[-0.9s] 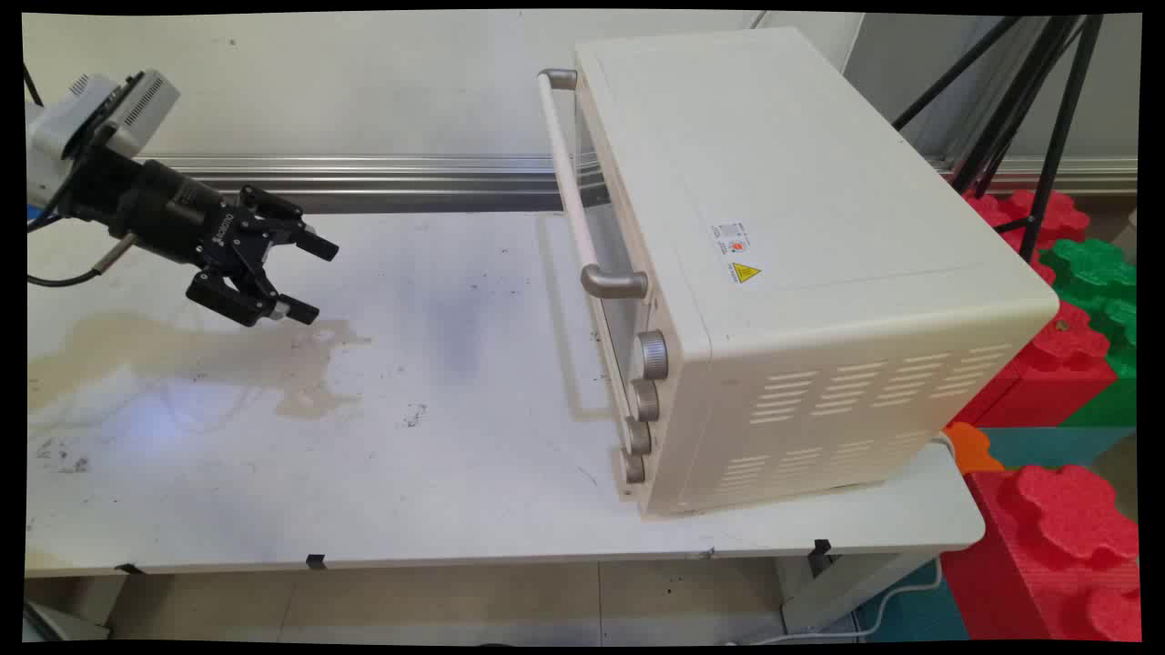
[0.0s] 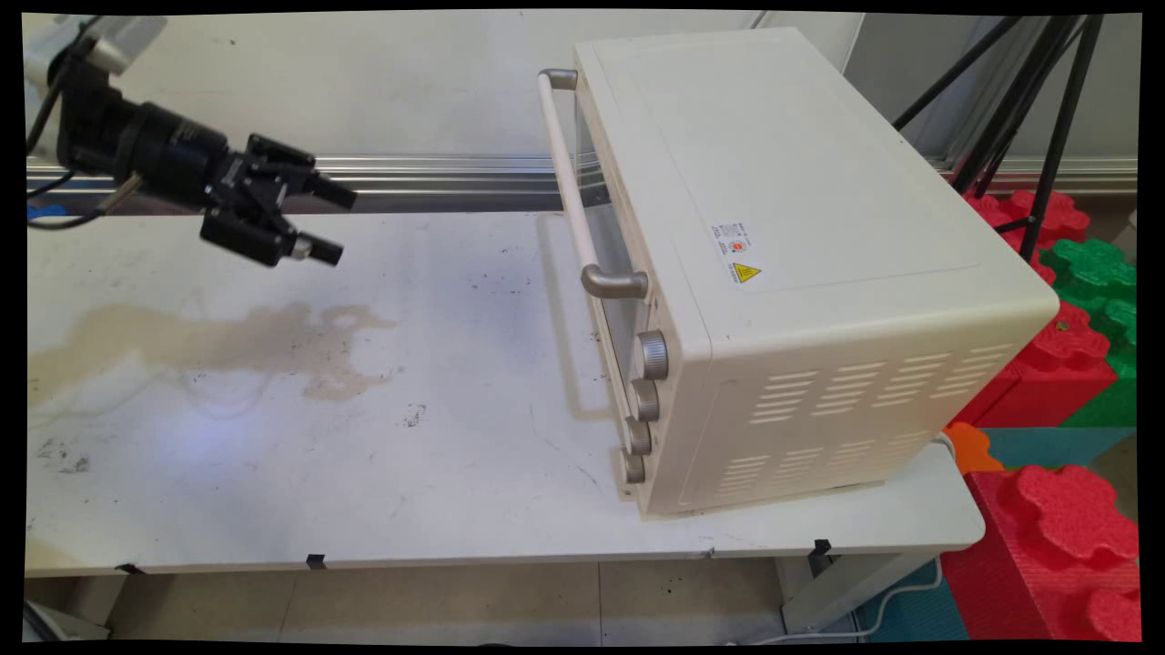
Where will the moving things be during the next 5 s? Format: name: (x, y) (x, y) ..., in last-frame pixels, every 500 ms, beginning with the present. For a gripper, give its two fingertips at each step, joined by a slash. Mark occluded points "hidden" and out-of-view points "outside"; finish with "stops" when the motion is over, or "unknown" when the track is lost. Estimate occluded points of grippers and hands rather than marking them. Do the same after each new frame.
oven door with handle: (597, 238) (597, 238) (597, 238) (597, 238) (597, 238) (597, 238) (597, 238) (580, 242) (560, 248) (535, 262) (509, 282)
black two-finger gripper: (353, 198)/(339, 257) (394, 146)/(386, 195) (453, 106)/(454, 150) (508, 106)/(511, 140) (544, 130)/(547, 140) (569, 163)/(578, 162) (587, 182)/(595, 181) (575, 197)/(580, 197) (540, 219)/(544, 217) (497, 249)/(498, 247) (446, 292)/(446, 290)

